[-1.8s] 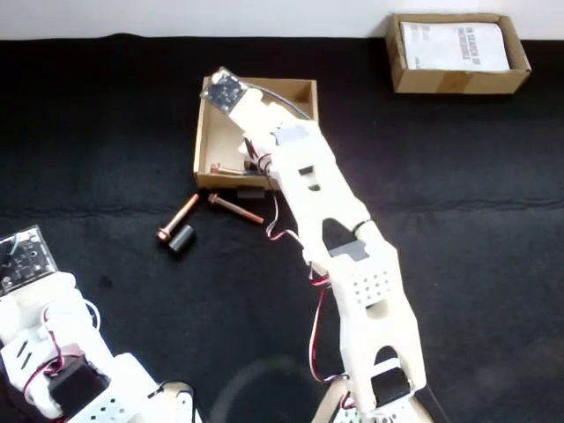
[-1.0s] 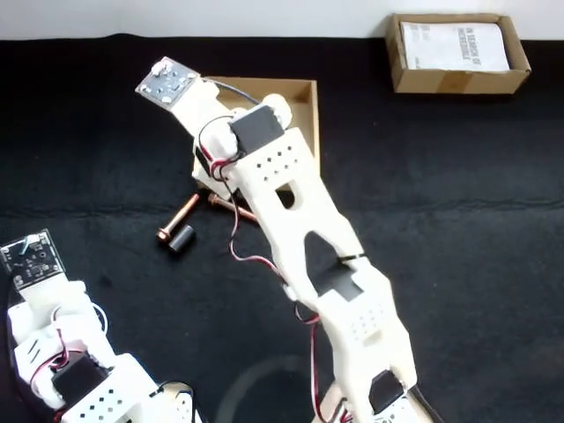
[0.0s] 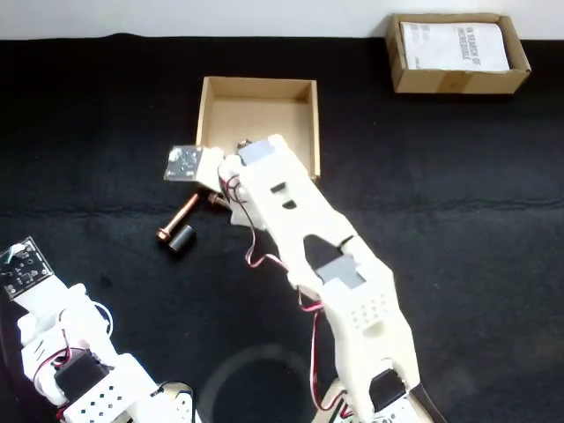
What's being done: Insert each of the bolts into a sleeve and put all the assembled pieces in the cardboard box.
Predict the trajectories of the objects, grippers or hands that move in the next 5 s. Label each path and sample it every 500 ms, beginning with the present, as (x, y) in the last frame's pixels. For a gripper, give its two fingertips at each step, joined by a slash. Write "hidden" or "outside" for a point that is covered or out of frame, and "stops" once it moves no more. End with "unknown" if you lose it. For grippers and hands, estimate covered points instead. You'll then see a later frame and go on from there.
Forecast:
copper bolt: (235, 209) (235, 209) (235, 209) (235, 209) (235, 209) (235, 209) (235, 209) (236, 208) (234, 209) (224, 205) (212, 181)
assembled bolt and sleeve: (264, 152) (263, 145) (262, 141) hidden hidden hidden (262, 141) stops
left gripper: (75, 329)/(81, 326) (75, 329)/(81, 326) (75, 329)/(81, 326) (84, 294)/(92, 292) (94, 259)/(104, 258) (115, 226)/(129, 229) (177, 202)/(200, 218) (197, 190)/(220, 206) (204, 188)/(219, 200) (207, 185)/(220, 189) (200, 164)/(215, 167)
right gripper: (248, 212)/(255, 186) (248, 202)/(253, 178) (248, 198)/(251, 184) (262, 209)/(268, 196) (276, 220)/(285, 208) (292, 232)/(303, 221) (310, 251)/(321, 240) (314, 273)/(325, 262) (314, 282)/(326, 271) (309, 263)/(322, 254) (298, 226)/(316, 220)

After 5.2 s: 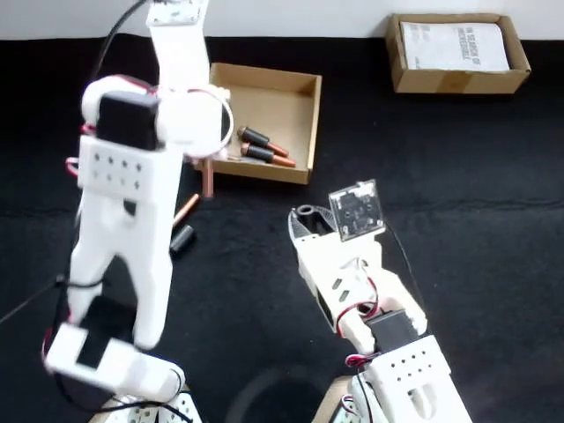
black sleeve: (307, 218) hidden hidden hidden hidden hidden hidden (285, 206) hidden hidden hidden
copper bolt: (207, 172) (239, 172) (270, 172) (294, 174) (290, 184) (286, 199) (284, 216) (283, 201) hidden hidden hidden
left gripper: (197, 156)/(212, 158) (229, 158)/(245, 162) (260, 159)/(278, 166) (284, 163)/(304, 171) (279, 174)/(300, 182) (274, 189)/(295, 196) (253, 210)/(285, 218) (187, 219)/(217, 225) (113, 240)/(123, 243) (74, 271)/(82, 271) (68, 288)/(75, 286)
right gripper: (293, 211)/(314, 207) (288, 214)/(308, 209) (283, 216)/(303, 212) (279, 218)/(299, 213) (279, 218)/(298, 214) (277, 218)/(297, 214) (275, 220)/(296, 215) (271, 198)/(293, 192) (262, 169)/(278, 159) (268, 157)/(276, 143) (276, 153)/(281, 133)

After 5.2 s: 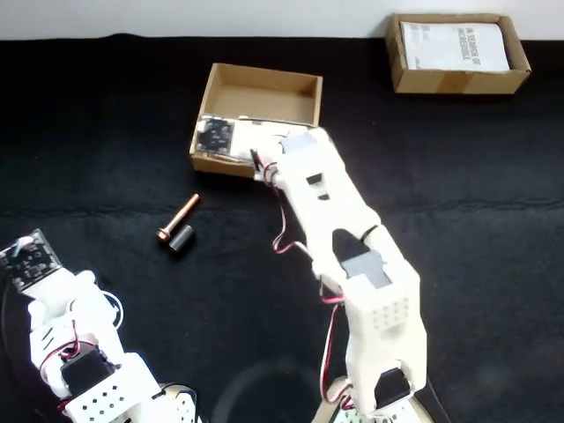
copper bolt: (177, 219) (177, 219) (177, 219) hidden hidden hidden hidden (174, 218) (174, 218) (171, 213) (165, 202)
left gripper: (70, 293)/(78, 292) (74, 301)/(80, 299) (70, 311)/(76, 307) (69, 312)/(75, 308) (69, 312)/(75, 308) (76, 308)/(82, 305) (95, 298)/(101, 295) (114, 281)/(123, 280) (135, 255)/(148, 258) (147, 230)/(164, 237) (146, 207)/(168, 219)
right gripper: (278, 154)/(282, 131) (210, 226)/(218, 202) (191, 249)/(182, 227) (185, 245)/(178, 231) (183, 242)/(177, 228) (203, 243)/(201, 230) (255, 250)/(262, 238) (297, 265)/(309, 254) (322, 293)/(334, 282) (338, 309)/(349, 299) (338, 309)/(350, 299)

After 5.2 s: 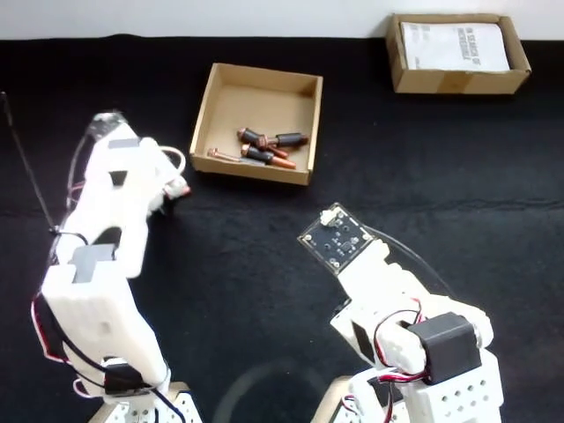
black sleeve: hidden hidden hidden hidden hidden hidden (318, 215) (288, 218) (268, 199) (262, 196) (271, 200)
copper bolt: (163, 197) (156, 168) (157, 165) (157, 164) (155, 166) (152, 173) (123, 129) (95, 121) (124, 92) (178, 81) (232, 88)
left gripper: (145, 197)/(169, 211) (132, 170)/(152, 188) (133, 160)/(157, 175) (130, 161)/(151, 176) (131, 160)/(148, 174) (137, 158)/(149, 167) (110, 116)/(124, 113) (81, 99)/(100, 96) (116, 88)/(141, 88) (169, 78)/(193, 77) (222, 85)/(245, 86)
right gripper: (338, 309)/(350, 299) (338, 309)/(350, 299) (337, 309)/(349, 299) (337, 309)/(349, 299) (335, 304)/(346, 293) (329, 289)/(340, 278) (301, 211)/(325, 203) (273, 212)/(294, 205) (252, 192)/(275, 183) (247, 189)/(269, 179) (256, 193)/(278, 182)

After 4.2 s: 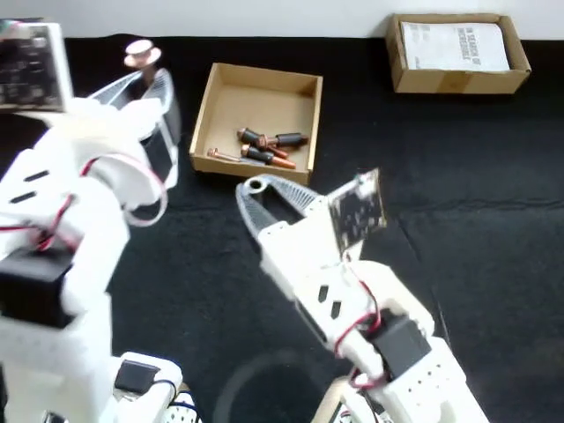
black sleeve: (257, 193) (266, 197) (271, 200) (271, 202) (271, 204) (271, 204) (271, 205) (271, 205) hidden hidden hidden
copper bolt: (145, 78) (199, 84) (231, 92) (245, 110) (260, 130) (265, 146) (270, 171) (272, 186) hidden hidden hidden
left gripper: (137, 74)/(162, 71) (190, 81)/(214, 81) (222, 89)/(245, 90) (234, 111)/(257, 112) (250, 131)/(272, 134) (255, 146)/(277, 149) (256, 178)/(283, 185) (230, 205)/(256, 213) (162, 225)/(180, 228) (95, 245)/(105, 244) (77, 219)/(85, 218)
right gripper: (241, 187)/(264, 177) (250, 191)/(273, 180) (256, 193)/(278, 182) (256, 195)/(277, 185) (256, 198)/(277, 187) (257, 198)/(279, 188) (257, 199)/(280, 188) (253, 192)/(275, 181) (243, 175)/(261, 164) (234, 158)/(248, 146) (256, 158)/(261, 142)

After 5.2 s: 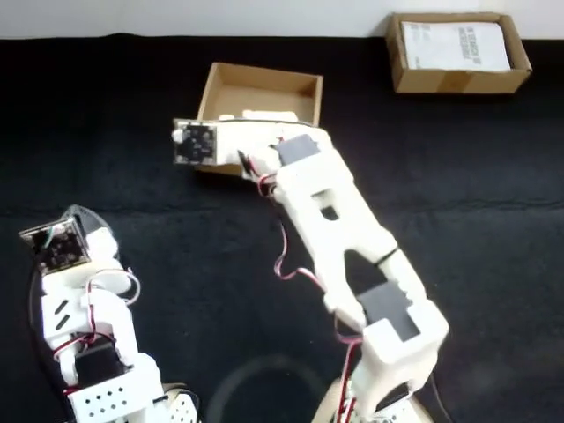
left gripper: (70, 208)/(78, 207) (76, 238)/(84, 238) (84, 240)/(92, 240) (112, 244)/(120, 244) (120, 265)/(128, 265) (129, 286)/(136, 286) (132, 315)/(139, 315) (132, 317)/(139, 317) stops
right gripper: (264, 158)/(267, 141) (277, 158)/(284, 130) (274, 157)/(289, 133) (285, 158)/(306, 142) (320, 198)/(336, 190) (355, 239)/(365, 238) (363, 322)/(370, 321) (365, 325)/(372, 325) (366, 325)/(373, 325) (376, 322)/(383, 323) (390, 315)/(397, 316)

